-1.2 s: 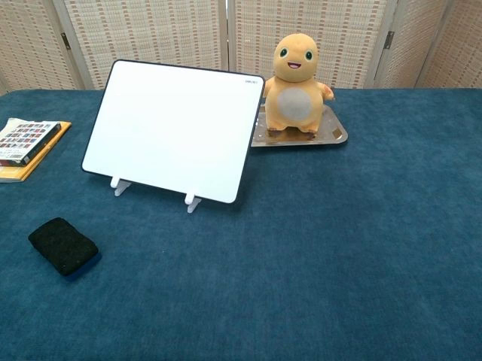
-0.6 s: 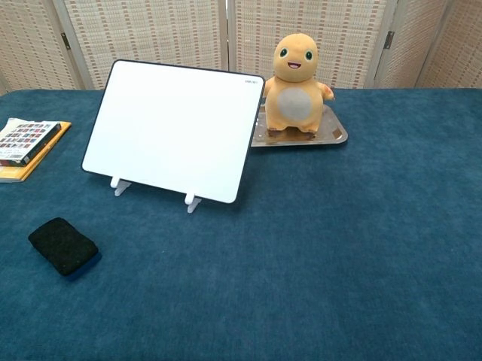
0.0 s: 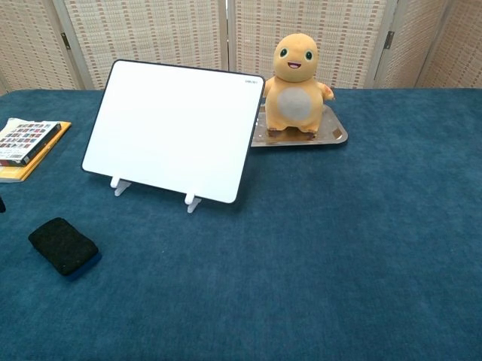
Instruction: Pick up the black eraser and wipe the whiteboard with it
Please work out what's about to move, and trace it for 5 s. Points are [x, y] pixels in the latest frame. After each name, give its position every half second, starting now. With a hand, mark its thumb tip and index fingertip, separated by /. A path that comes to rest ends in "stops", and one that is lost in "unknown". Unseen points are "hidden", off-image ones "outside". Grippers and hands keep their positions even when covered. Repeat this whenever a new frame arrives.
black eraser with blue base: [65, 247] [65, 247] [65, 247] [62, 249] [59, 245] [63, 199] [86, 128] [121, 121] [145, 128] [159, 136] [162, 136]
five-fingered robot hand: [0, 253]/[3, 211] [4, 253]/[60, 206] [29, 260]/[81, 217] [39, 266]/[82, 231] [44, 263]/[77, 233] [53, 216]/[75, 182] [84, 147]/[93, 110] [122, 137]/[129, 103] [147, 142]/[153, 111] [161, 151]/[167, 121] [163, 154]/[180, 92]

